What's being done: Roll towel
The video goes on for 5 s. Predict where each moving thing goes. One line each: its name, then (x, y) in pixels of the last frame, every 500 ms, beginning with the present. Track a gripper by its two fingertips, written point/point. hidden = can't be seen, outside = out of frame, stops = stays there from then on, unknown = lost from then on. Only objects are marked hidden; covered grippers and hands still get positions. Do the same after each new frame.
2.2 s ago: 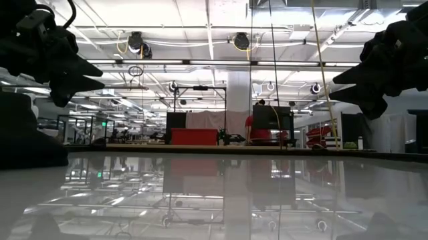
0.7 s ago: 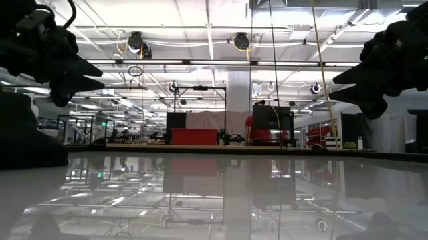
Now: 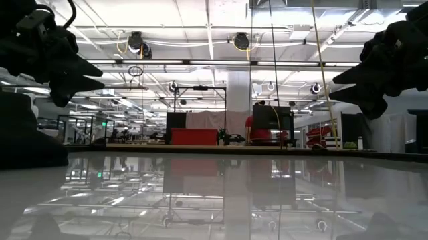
black towel: (24, 137) (24, 137) (24, 137) (24, 137) (24, 137) (24, 137) (24, 137) (24, 137) (24, 137) (26, 137) (49, 136)
right gripper: (328, 96)/(332, 80) (328, 96)/(332, 80) outside outside outside outside (223, 2)/(227, 0) (160, 46)/(160, 31) (58, 116)/(66, 109) (35, 148)/(41, 137) (69, 147)/(74, 140)

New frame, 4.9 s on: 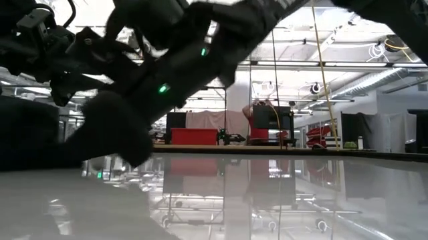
black towel: (32, 136) (116, 136) (206, 135) (234, 132) (205, 132) (193, 131) (185, 130) (185, 127) (182, 122) (196, 95) (199, 127)
left gripper: (105, 85)/(103, 73) (105, 85)/(103, 72) (105, 85)/(104, 72) (108, 84)/(108, 71) (119, 62)/(110, 49) (123, 95)/(115, 85) (135, 137)/(148, 131) (137, 150)/(156, 144) (148, 126)/(156, 122) (145, 47)/(150, 44) (114, 98)/(119, 94)
right gripper: (45, 159)/(51, 151) (161, 102)/(167, 98) (274, 49)/(280, 48) (278, 43)/(286, 43) (266, 32)/(275, 33) (257, 27)/(265, 29) (247, 23)/(256, 25) (243, 21)/(253, 22) (246, 24)/(254, 26) (251, 36)/(257, 37) (265, 96)/(259, 90)

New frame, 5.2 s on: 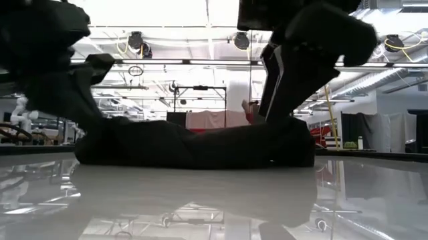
black towel: (199, 147) (203, 149) (199, 149) (190, 149) (190, 149) (188, 149) (191, 149) (209, 153) (226, 157) (244, 160) (257, 161)
left gripper: (99, 133)/(105, 127) (80, 166)/(91, 160) (68, 168)/(78, 162) (56, 168)/(66, 162) (56, 168)/(66, 162) (57, 168)/(67, 162) (63, 163)/(73, 157) (83, 141)/(93, 135) (103, 120)/(112, 114) (128, 101)/(136, 95) (172, 104)/(177, 101)
right gripper: (272, 125)/(260, 116) (228, 106)/(225, 101) (197, 108)/(191, 105) (222, 127)/(216, 125) (239, 150)/(231, 147) (233, 151)/(226, 148) (239, 153)/(233, 150) (278, 162)/(270, 158) (318, 170)/(307, 165) (354, 177)/(341, 171) (375, 175)/(359, 169)

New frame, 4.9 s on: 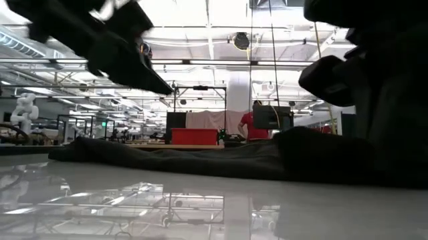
black towel: (257, 161) (257, 161) (257, 161) (258, 160) (258, 160) (259, 160) (252, 158) (238, 158) (233, 156) (234, 153) (236, 145)
left gripper: (168, 94)/(173, 91) (189, 143)/(193, 140) (181, 152)/(186, 149) (183, 153)/(188, 150) (188, 153)/(192, 149) (190, 153)/(195, 150) (187, 149)/(192, 146) (170, 148)/(175, 145) (160, 149)/(165, 146) (156, 150)/(162, 147) (159, 143)/(165, 140)
right gripper: (375, 175)/(359, 169) (374, 175)/(358, 169) (370, 175)/(354, 169) (369, 175)/(353, 169) (371, 175)/(356, 169) (373, 175)/(357, 169) (380, 171)/(366, 166) (366, 122)/(341, 122) (346, 97)/(320, 99) (330, 104)/(314, 102) (317, 110)/(310, 105)

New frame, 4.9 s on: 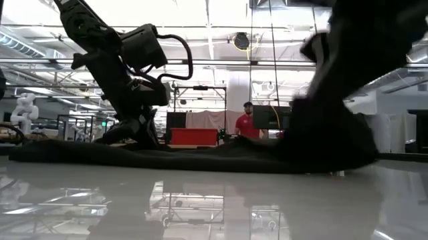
black towel: (234, 151) (245, 124) (247, 113) (247, 113) (246, 112) (245, 111) (245, 110) (245, 109) (239, 109) (235, 108) (232, 110)
left gripper: (154, 151)/(160, 148) (181, 111)/(188, 107) (220, 92)/(225, 87) (227, 115)/(233, 109) (204, 140)/(212, 134) (180, 154)/(189, 149) (178, 154)/(186, 150) (176, 154)/(184, 152) (169, 154)/(176, 152) (165, 152)/(170, 150) (163, 118)/(167, 116)

